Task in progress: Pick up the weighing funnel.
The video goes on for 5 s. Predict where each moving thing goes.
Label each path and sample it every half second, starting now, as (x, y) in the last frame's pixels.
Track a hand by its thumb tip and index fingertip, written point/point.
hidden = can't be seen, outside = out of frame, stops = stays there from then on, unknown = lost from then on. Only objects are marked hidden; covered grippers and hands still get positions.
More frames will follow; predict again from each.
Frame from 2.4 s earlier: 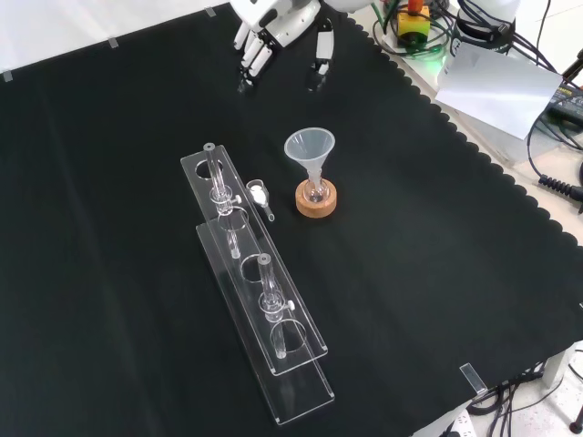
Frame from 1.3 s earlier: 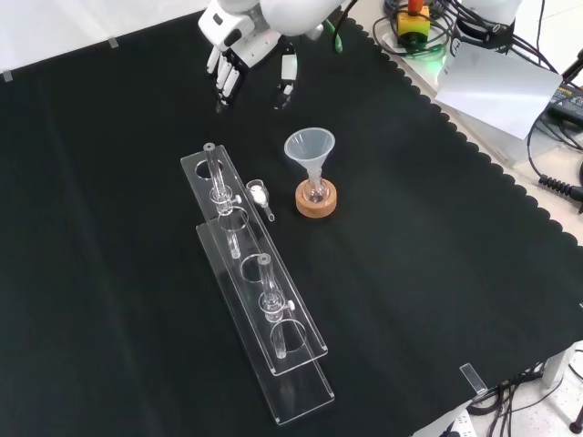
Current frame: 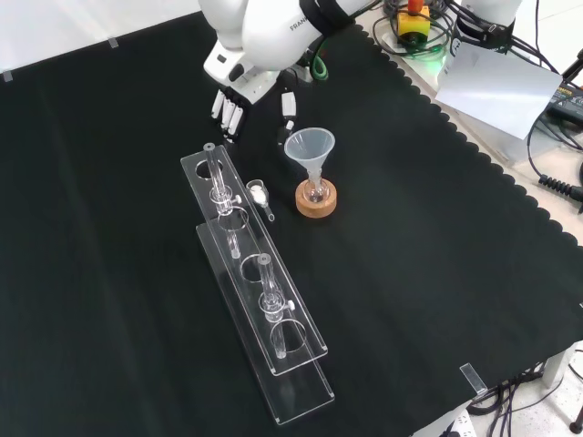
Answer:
white and black five-fingered robot hand: (281, 146)/(230, 149) (281, 157)/(232, 160) (281, 169)/(235, 170) (281, 174)/(234, 174) (279, 177)/(233, 176) (279, 182)/(234, 181) (279, 185)/(234, 184) (278, 187)/(233, 186) (276, 190)/(234, 189) (275, 192)/(236, 190) (274, 192)/(242, 192)

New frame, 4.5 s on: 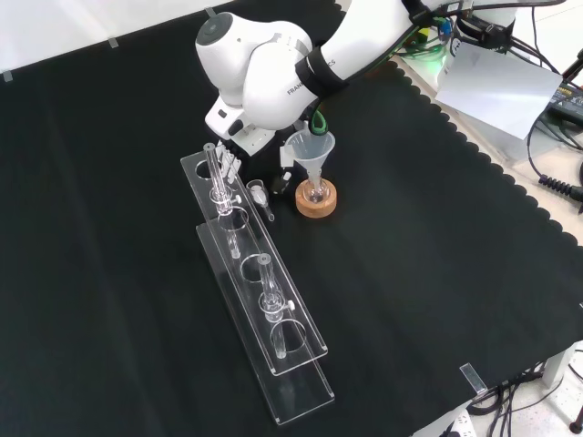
small glass weighing funnel with white powder: (260, 197) (260, 197) (260, 197) (259, 198) (259, 198) (260, 198) (260, 194) (256, 185) (254, 169) (251, 147) (247, 121)
white and black five-fingered robot hand: (275, 192)/(236, 190) (274, 192)/(242, 192) (273, 193)/(245, 193) (272, 194)/(244, 193) (271, 195)/(244, 194) (272, 195)/(245, 195) (272, 190)/(245, 191) (269, 181)/(241, 181) (267, 166)/(238, 166) (264, 145)/(234, 143) (261, 119)/(229, 116)

